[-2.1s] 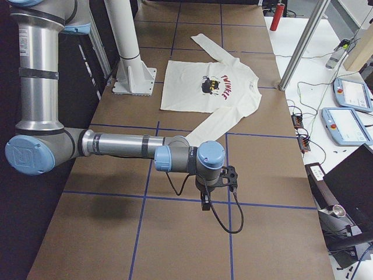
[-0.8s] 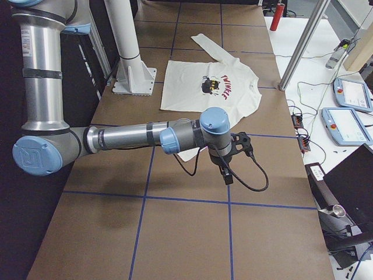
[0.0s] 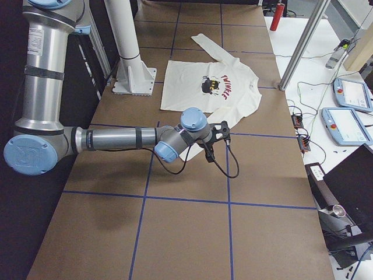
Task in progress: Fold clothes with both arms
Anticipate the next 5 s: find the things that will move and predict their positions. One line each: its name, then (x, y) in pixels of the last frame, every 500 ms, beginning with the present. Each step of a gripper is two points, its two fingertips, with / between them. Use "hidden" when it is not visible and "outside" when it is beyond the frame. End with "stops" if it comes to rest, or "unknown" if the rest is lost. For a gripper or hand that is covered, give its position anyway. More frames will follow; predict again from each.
robot's right gripper: (211, 140)/(214, 158) (196, 138)/(194, 153) (187, 146)/(185, 156) (186, 154)/(184, 164) (186, 157)/(185, 165) (187, 158)/(186, 163) (188, 159)/(188, 160) (193, 148)/(192, 148) (204, 126)/(204, 126) (227, 92)/(227, 93) (242, 60)/(242, 60)

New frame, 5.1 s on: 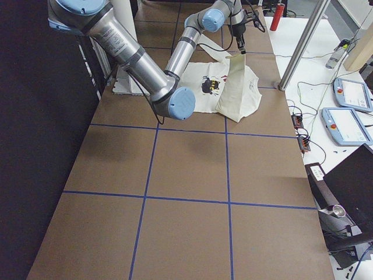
robot's left gripper: outside/(226, 0) outside/(226, 0) outside/(225, 0) outside/(226, 0) outside/(226, 0) outside outside/(226, 5) (220, 14)/(215, 18) (207, 23)/(202, 28) (201, 30)/(194, 35) (199, 33)/(193, 38)
robot's right gripper: (244, 54)/(244, 54) (236, 49)/(236, 49) (231, 56)/(231, 56) (228, 55)/(228, 55) (229, 49)/(228, 53) (235, 40)/(233, 48) (246, 44)/(247, 54) (250, 69)/(254, 80) (241, 98)/(247, 110) (235, 104)/(240, 118) (234, 105)/(240, 118)

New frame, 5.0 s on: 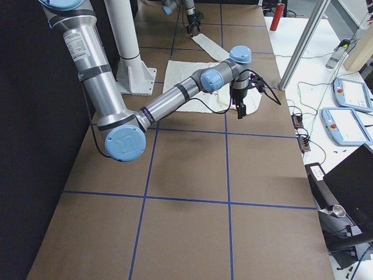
robot's left gripper: (199, 32)/(193, 38) (198, 34)/(191, 39) (197, 36)/(192, 39) (196, 37)/(194, 38) (203, 35)/(203, 35) (219, 35)/(219, 36) (231, 37)/(231, 38) (241, 44)/(241, 44) (234, 65)/(234, 66) (229, 82)/(228, 82) (226, 88)/(225, 89)

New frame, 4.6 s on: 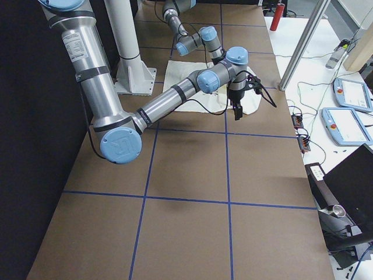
robot's left gripper: (228, 83)/(228, 83) (225, 89)/(225, 90) (224, 85)/(222, 90) (217, 70)/(215, 76) (207, 54)/(203, 59) (194, 51)/(192, 55) (180, 57)/(179, 59) (174, 59)/(173, 61) (171, 60)/(171, 62) stops
robot's right gripper: (232, 106)/(237, 119) (233, 105)/(237, 119) (232, 103)/(237, 116) (225, 94)/(226, 107) (201, 90)/(198, 103) (179, 85)/(174, 97) (174, 85)/(169, 95) stops

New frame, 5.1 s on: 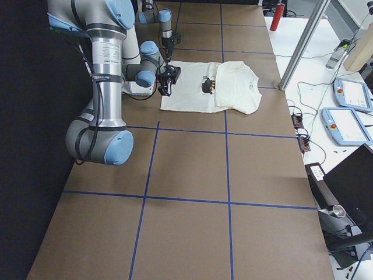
robot's left gripper: (170, 61)/(169, 63) (170, 62)/(170, 62) (171, 60)/(171, 60) (173, 58)/(173, 58) (174, 57)/(174, 57) (174, 57)/(174, 57) (174, 57)/(174, 57) (174, 57)/(174, 57) (171, 49)/(171, 49) (168, 28)/(168, 29) (180, 29)/(180, 29)
robot's right gripper: (174, 85)/(169, 96) (174, 85)/(169, 96) (173, 89)/(168, 100) (170, 104)/(166, 110) (168, 105)/(164, 111) (168, 106)/(165, 111) (166, 107)/(163, 111) (164, 108)/(164, 108) (161, 96)/(161, 97) (156, 80)/(156, 80) (170, 77)/(170, 77)

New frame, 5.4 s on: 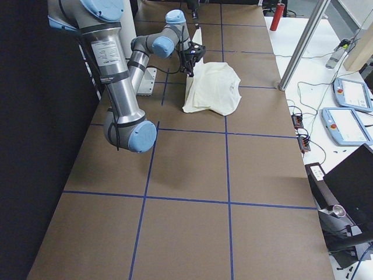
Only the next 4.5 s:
robot's left gripper: (198, 29)/(198, 29) (211, 39)/(211, 39) (223, 52)/(223, 52) (228, 59)/(228, 59) (228, 58)/(228, 60) (219, 49)/(217, 55) (204, 48)/(202, 53) (194, 58)/(194, 59) (194, 61)/(194, 62) (195, 62)/(195, 63)
robot's right gripper: (192, 77)/(192, 77) (211, 85)/(211, 85) (223, 99)/(223, 100) (230, 110)/(230, 110) (232, 106)/(231, 109) (232, 95)/(230, 106) stops

